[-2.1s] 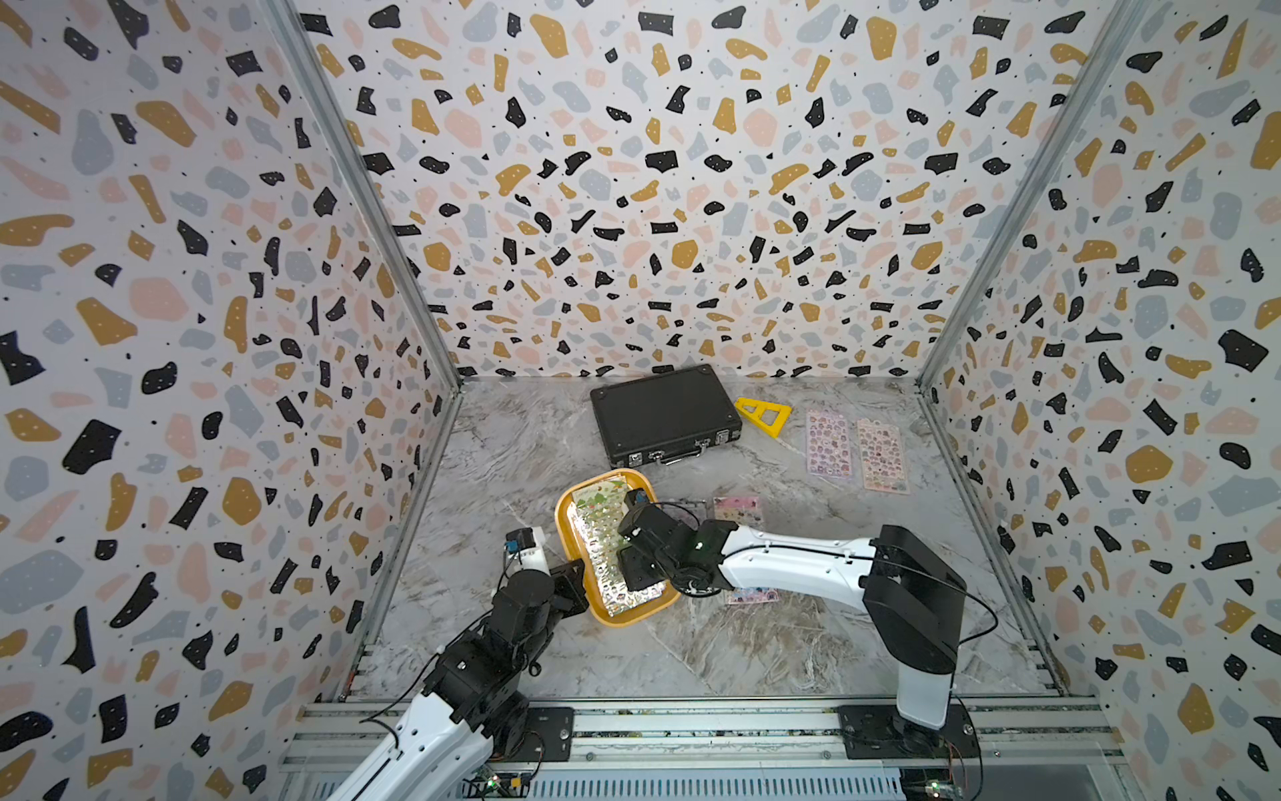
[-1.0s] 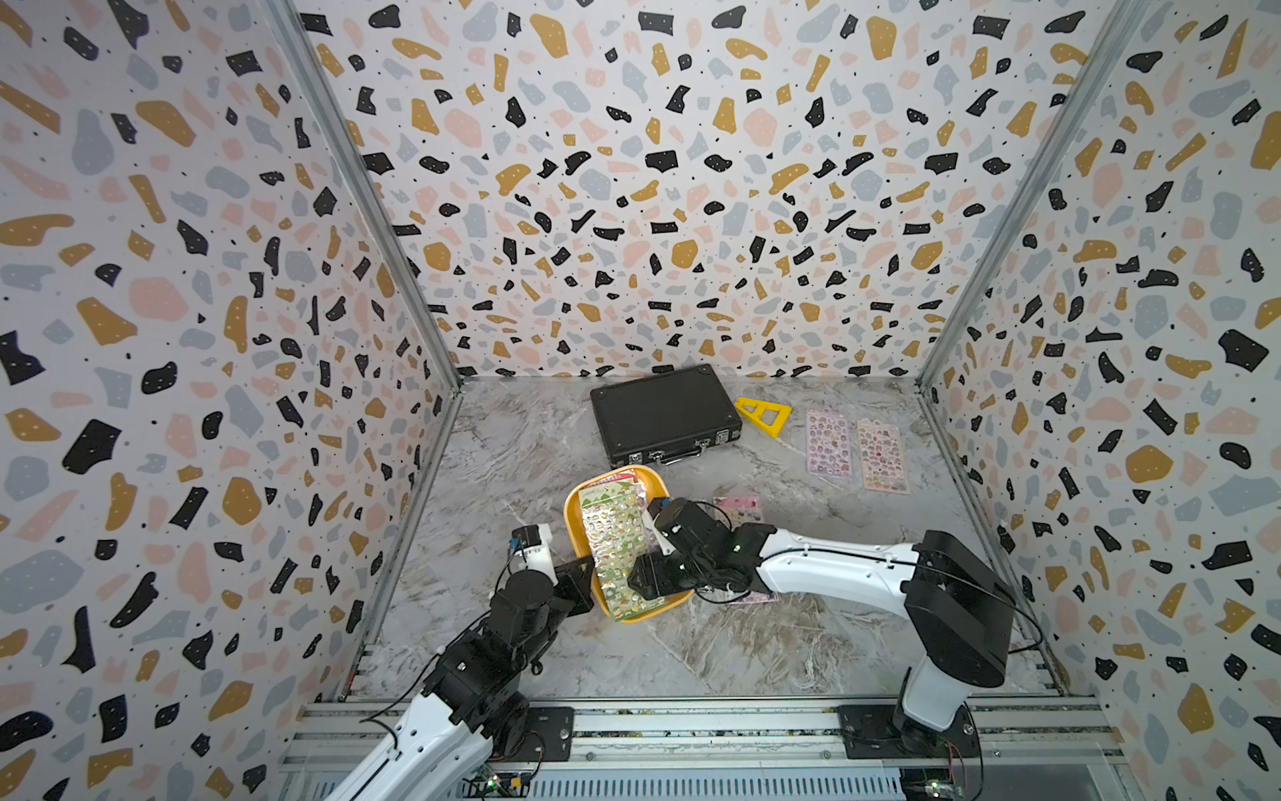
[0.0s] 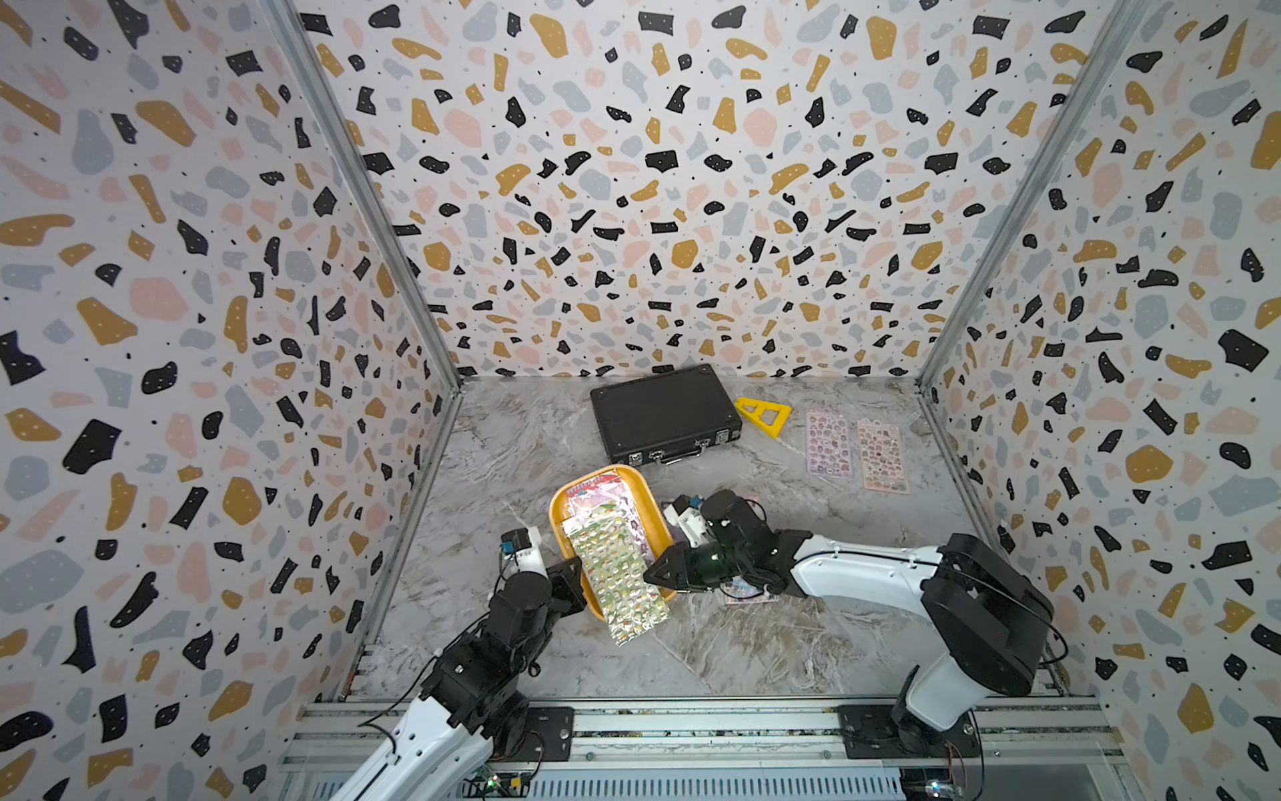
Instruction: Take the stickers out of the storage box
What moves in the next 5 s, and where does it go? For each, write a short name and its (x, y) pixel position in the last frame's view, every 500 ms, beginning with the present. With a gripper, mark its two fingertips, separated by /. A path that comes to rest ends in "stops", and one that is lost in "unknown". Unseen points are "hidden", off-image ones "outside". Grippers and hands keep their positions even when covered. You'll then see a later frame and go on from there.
yellow storage box: (612, 543) (610, 543) (602, 549) (601, 542) (601, 537) (593, 531) (586, 524) (586, 524) (590, 527) stops
yellow-green sticker sheet: (614, 573) (618, 583) (617, 588) (616, 582) (627, 573) (689, 545) (750, 516) (809, 531) (809, 553) stops
pink-purple sticker sheet: (612, 537) (610, 537) (602, 543) (599, 536) (599, 532) (593, 527) (588, 522) (588, 522) (590, 525) stops
robot's left gripper: (579, 561)/(580, 560) (578, 561)/(579, 561) (571, 568)/(572, 567) (569, 561)/(570, 560) (568, 557)/(570, 556) stops
robot's right gripper: (644, 579)/(655, 580) (642, 579)/(656, 581) (636, 578)/(648, 579) (629, 579)/(640, 579) (631, 576)/(632, 577) (644, 576)/(644, 577) (743, 524)/(743, 524) (827, 548)/(827, 548) (829, 559)/(831, 561) (827, 557)/(837, 565) (829, 552)/(847, 564)

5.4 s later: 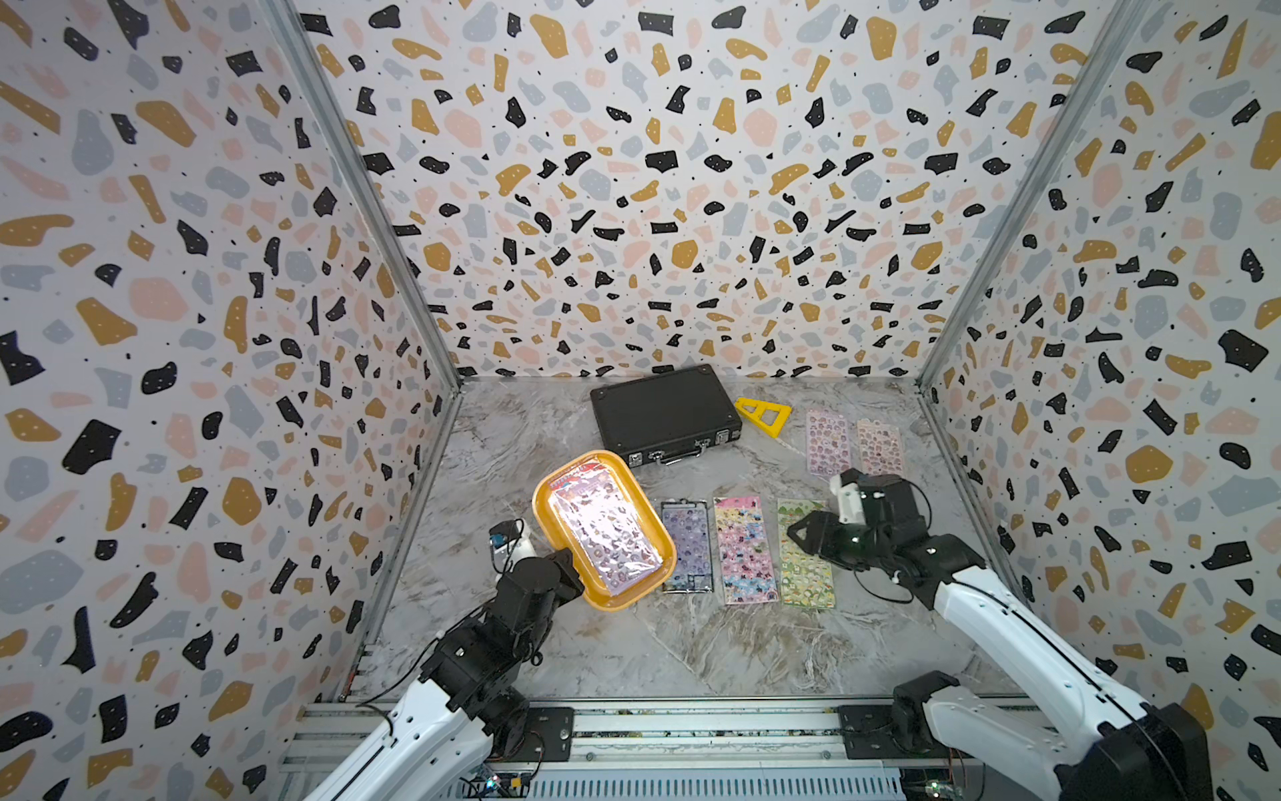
robot's right gripper: (787, 532)/(808, 540) (638, 573)/(664, 563) (634, 542)/(667, 531) (624, 548)/(657, 535) (627, 546)/(656, 537) (627, 562)/(647, 557) (634, 556)/(659, 549) (626, 539)/(657, 529) (628, 546)/(659, 537) (619, 548)/(656, 538) (614, 554)/(643, 546)

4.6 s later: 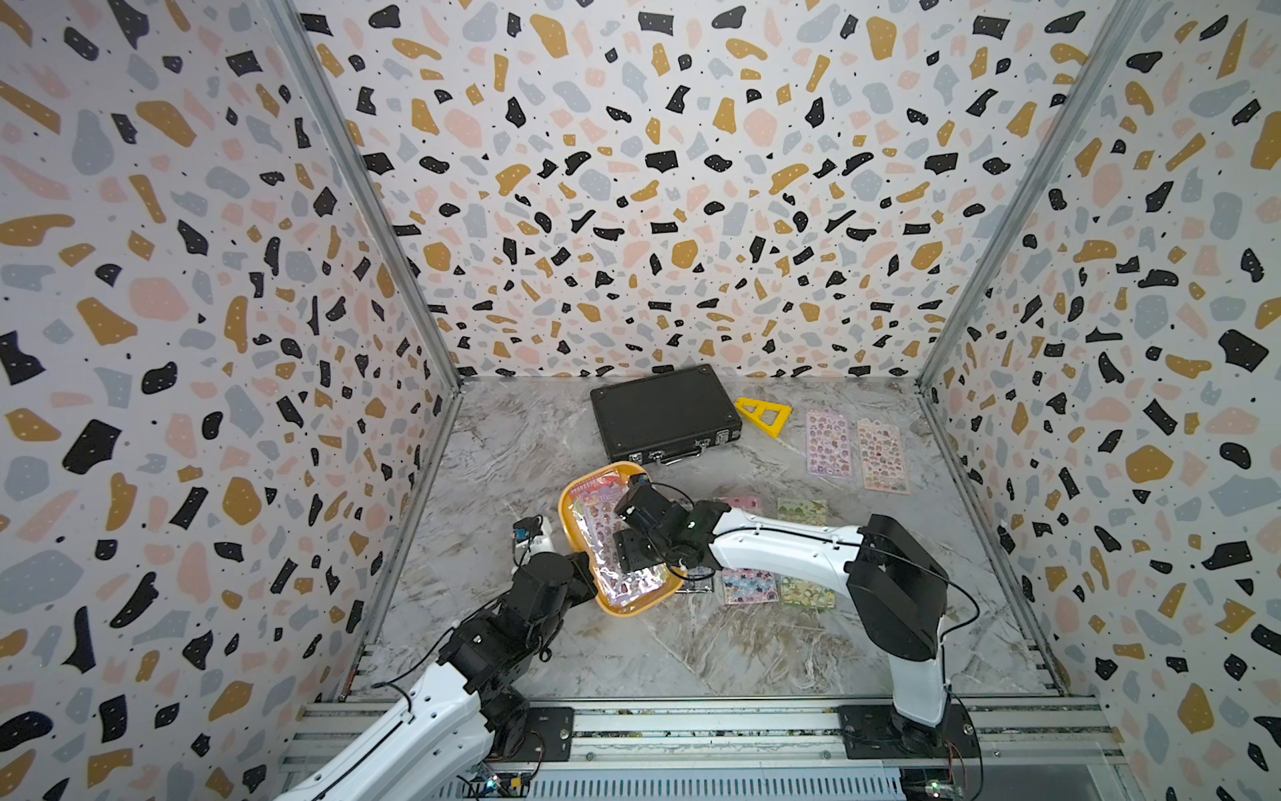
pink-purple sticker sheet: (621, 541) (617, 543) (617, 543) (614, 541) (618, 541) (696, 530) (794, 518) (859, 538) (875, 563) stops
robot's right gripper: (618, 550)/(653, 540) (614, 553)/(641, 547) (630, 559)/(648, 557) (629, 565)/(638, 564) (631, 565)/(633, 565) (646, 568)/(646, 568) (801, 512)/(802, 513) (863, 556)/(864, 557) (887, 574)/(889, 575) (895, 584)/(904, 586) (891, 572)/(909, 574)

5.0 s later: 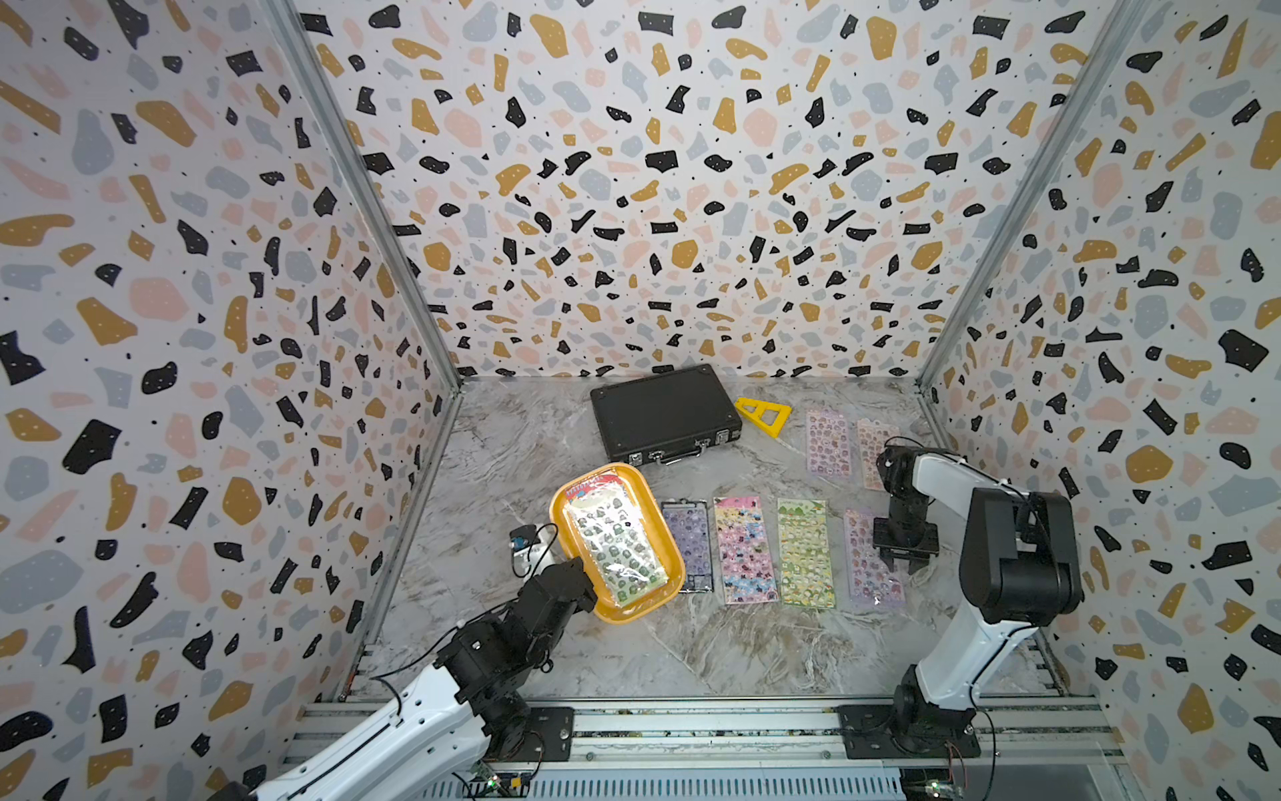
yellow storage box: (617, 543) (613, 539) (621, 537) (628, 542) (634, 542) stops
red and blue sticker sheet: (614, 537) (611, 533) (618, 531) (626, 536) (631, 537) stops
robot's left gripper: (578, 561)/(580, 560) (575, 559)/(576, 558) (581, 557)/(582, 556) (588, 559)/(590, 558) (603, 550)/(604, 549) (607, 551)/(609, 551) (606, 557)/(608, 556) stops
robot's right gripper: (891, 571)/(910, 574) (877, 531)/(923, 543) (789, 520)/(822, 531) (655, 558)/(688, 543) (641, 553)/(680, 540) (632, 544)/(681, 533) (623, 553)/(670, 541) (618, 557)/(655, 549) (639, 567)/(658, 562) (652, 577)/(661, 576) (645, 575)/(651, 577)

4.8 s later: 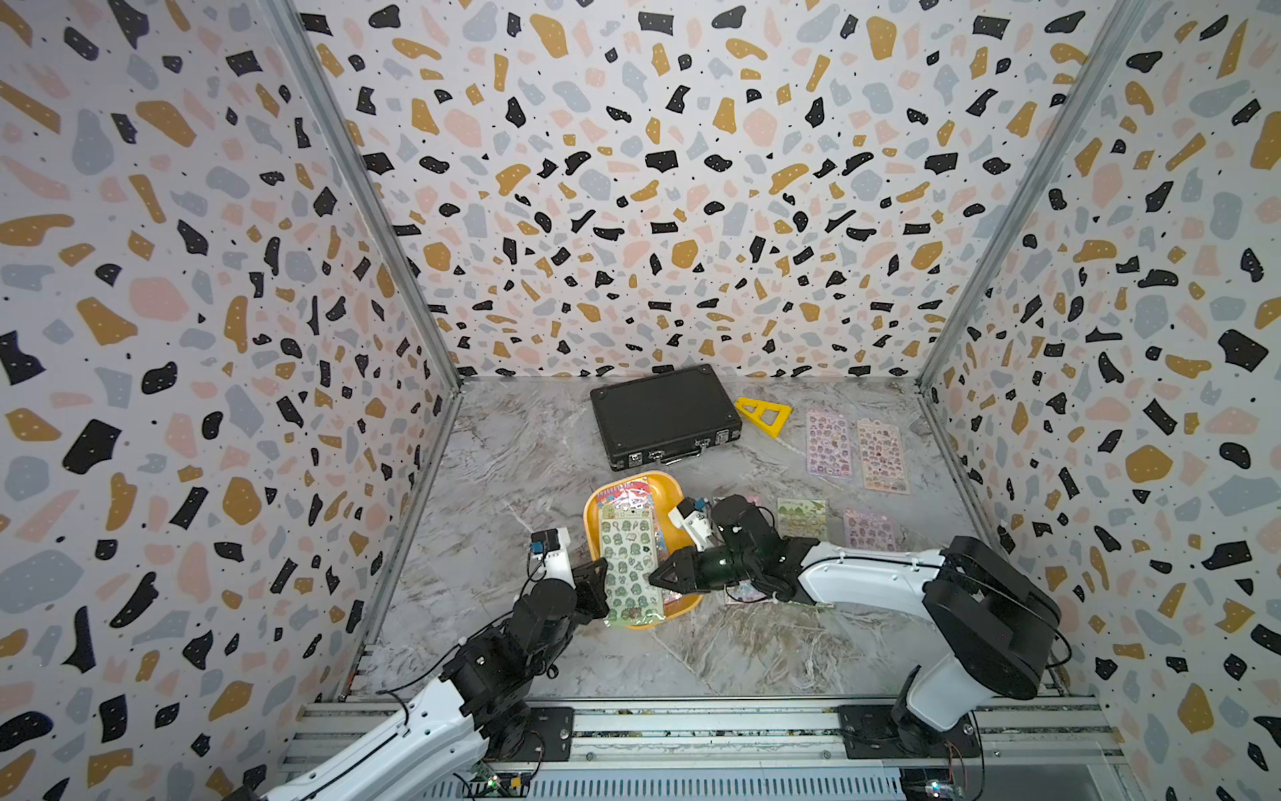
pale green sticker sheet: (631, 561) (634, 556) (681, 541) (803, 507) hidden hidden hidden hidden hidden hidden hidden
robot's right gripper: (650, 579)/(658, 579) (643, 572)/(644, 572) (680, 568)/(682, 568) (799, 512)/(801, 512) (900, 523)/(902, 523) (935, 534)/(937, 535) (939, 551)/(944, 553) (942, 558)/(951, 561) (938, 548)/(940, 548) (920, 543)/(921, 544) (923, 558)/(935, 562)

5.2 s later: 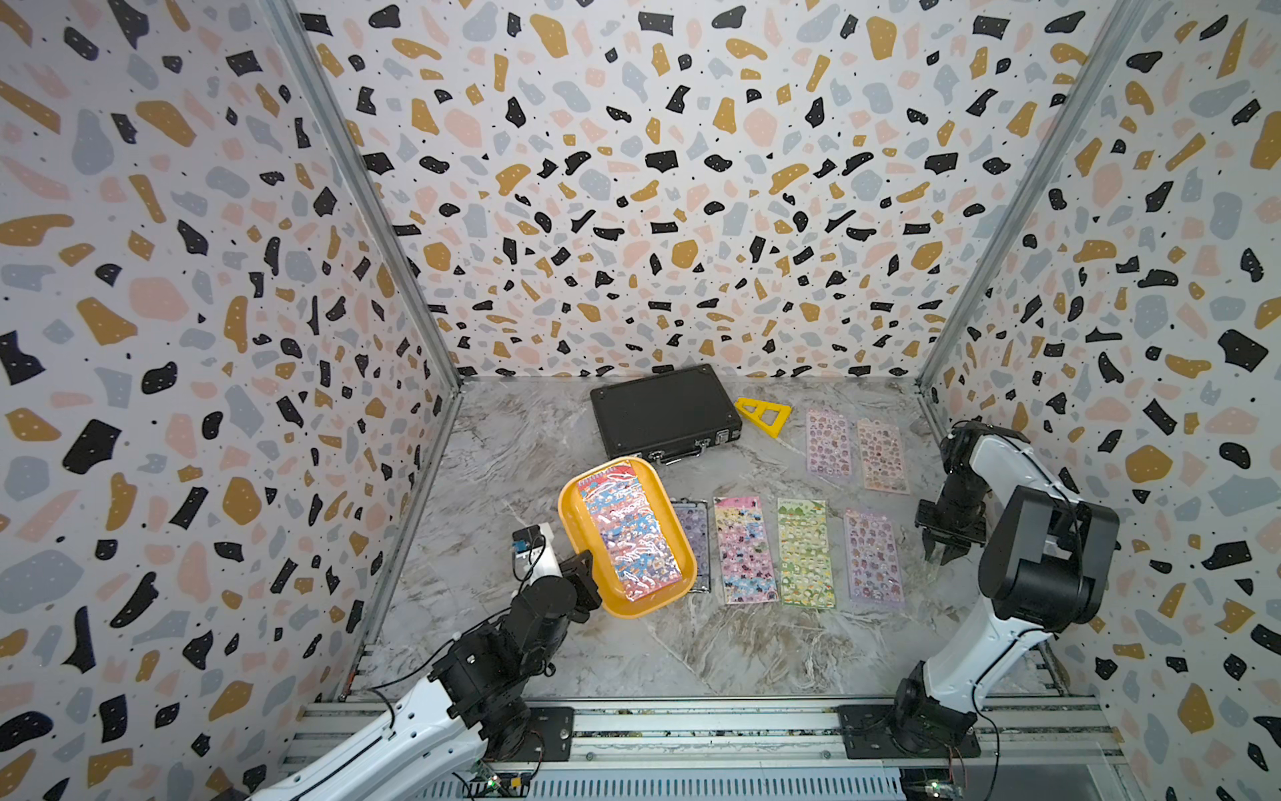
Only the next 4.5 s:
yellow storage box: (628, 535) (628, 537) (628, 537) (629, 537) (630, 536) (623, 533) (610, 527) (599, 521) (589, 516) (579, 511)
red and blue sticker sheet: (631, 533) (631, 533) (631, 535) (633, 535) (632, 534) (624, 528) (610, 521) (597, 515) (585, 511) (573, 507)
robot's left gripper: (588, 554)/(589, 554) (588, 555)/(590, 554) (589, 556)/(590, 555) (589, 555)/(591, 555) (589, 555)/(591, 555) (584, 553)/(586, 552) (571, 541)/(573, 541) (558, 537)/(560, 536) stops
robot's right gripper: (926, 559)/(941, 564) (927, 556)/(956, 564) (929, 555)/(963, 564) (937, 545)/(972, 555) (915, 556)/(930, 565) (847, 519)/(864, 526) (670, 559)/(689, 549) (616, 561)/(645, 546) (594, 543)/(627, 532) (579, 539)/(612, 530)

